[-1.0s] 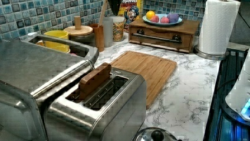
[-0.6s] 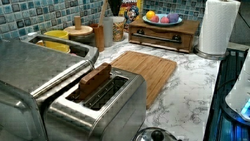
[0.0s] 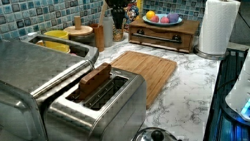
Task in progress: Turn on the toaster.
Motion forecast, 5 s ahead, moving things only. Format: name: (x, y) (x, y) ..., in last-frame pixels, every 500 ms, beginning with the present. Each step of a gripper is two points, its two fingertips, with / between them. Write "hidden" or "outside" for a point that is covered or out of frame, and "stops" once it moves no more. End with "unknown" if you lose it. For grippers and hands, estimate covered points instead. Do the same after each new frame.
brown toast slice: (96, 83) (96, 83) (96, 83) (96, 83) (96, 83) (96, 84) (95, 86) (95, 89) (95, 95) stops
black robot gripper: (118, 29)/(120, 29) (121, 40)/(124, 40) (123, 52)/(126, 51) (137, 65)/(140, 64) (134, 69)/(136, 68) (132, 73)/(134, 72) (134, 80)/(136, 79) (133, 83)/(135, 82) (132, 90)/(134, 90) stops

